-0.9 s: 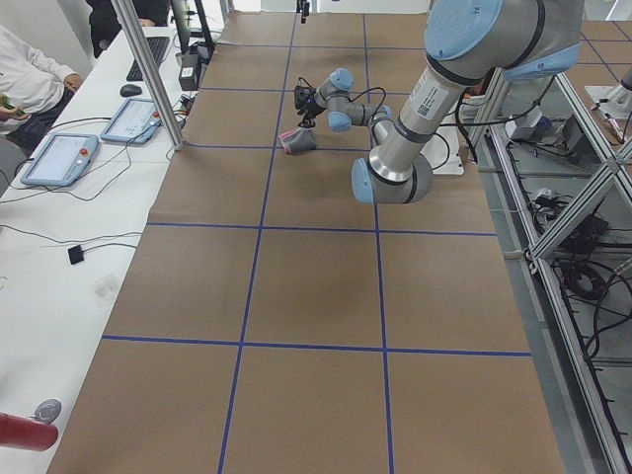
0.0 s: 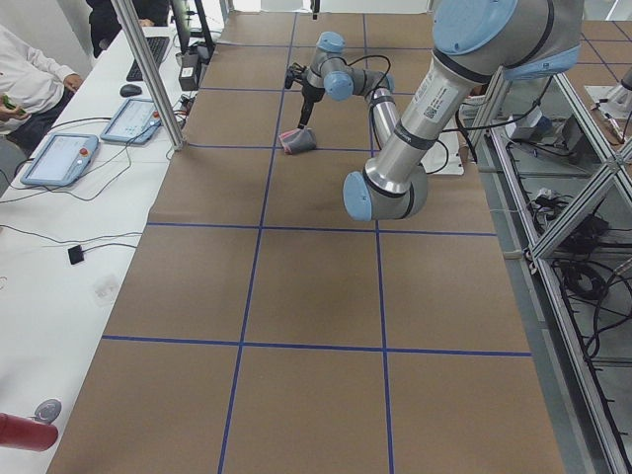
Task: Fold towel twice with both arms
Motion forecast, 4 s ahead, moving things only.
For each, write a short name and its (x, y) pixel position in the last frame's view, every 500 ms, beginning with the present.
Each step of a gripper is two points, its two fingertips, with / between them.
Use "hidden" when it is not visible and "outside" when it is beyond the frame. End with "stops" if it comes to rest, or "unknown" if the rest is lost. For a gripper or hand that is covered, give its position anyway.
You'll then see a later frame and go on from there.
robot's left gripper: (297, 134)/(301, 118) (267, 183)/(278, 167) (262, 246)/(274, 224) (268, 298)/(281, 270) (289, 345)/(302, 312) (296, 362)/(308, 328) stops

